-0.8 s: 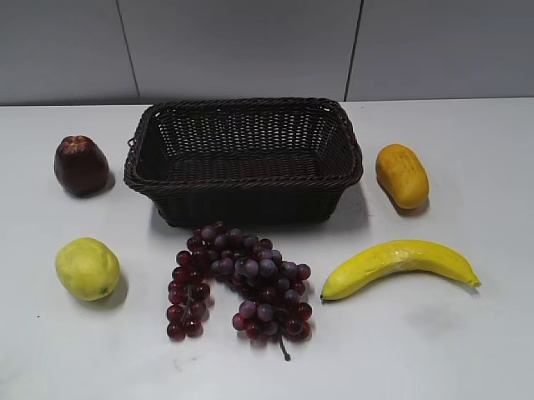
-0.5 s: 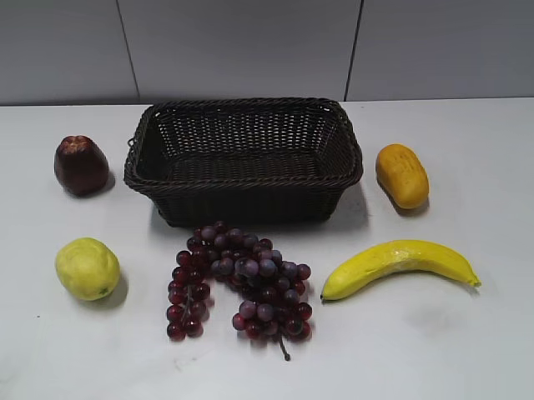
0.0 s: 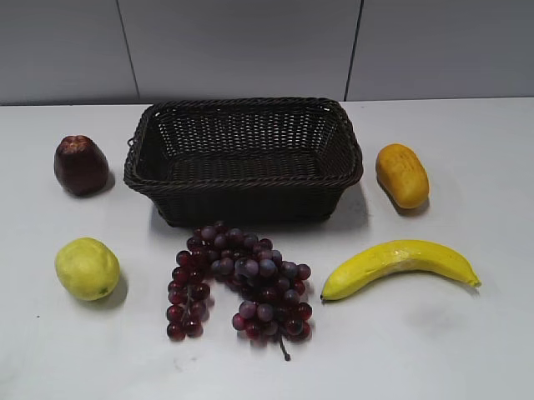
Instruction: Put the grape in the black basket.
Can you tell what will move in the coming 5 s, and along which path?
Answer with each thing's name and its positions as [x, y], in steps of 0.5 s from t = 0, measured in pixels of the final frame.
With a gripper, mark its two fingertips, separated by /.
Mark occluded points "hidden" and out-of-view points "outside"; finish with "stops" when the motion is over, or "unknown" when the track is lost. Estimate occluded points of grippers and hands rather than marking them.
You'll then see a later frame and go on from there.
bunch of purple grapes: [239, 282] [239, 282] [239, 282] [239, 282] [239, 282] [240, 281] [240, 281] [234, 197] [228, 86] [231, 35] [247, 120]
robot's right gripper: outside outside outside [434, 183]/[483, 183] [276, 248]/[325, 221] [235, 282]/[280, 255] [238, 294]/[273, 269] [245, 274]/[264, 260] [194, 89]/[218, 78] outside [239, 125]/[255, 116]

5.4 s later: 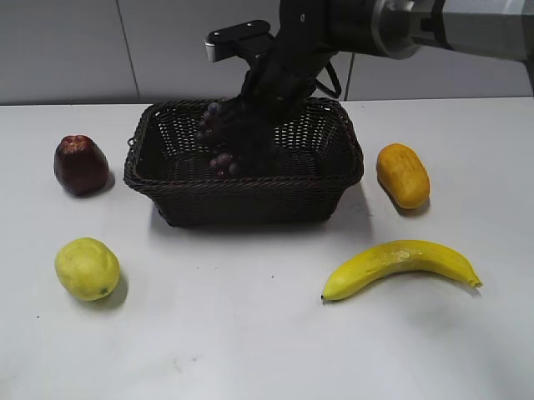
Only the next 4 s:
bunch of purple grapes: [236, 146] [220, 159] [215, 162] stops
robot's right gripper: [229, 146]/[260, 132] [259, 73]/[300, 53] [376, 24]/[426, 7] [476, 104]/outside outside outside outside outside outside

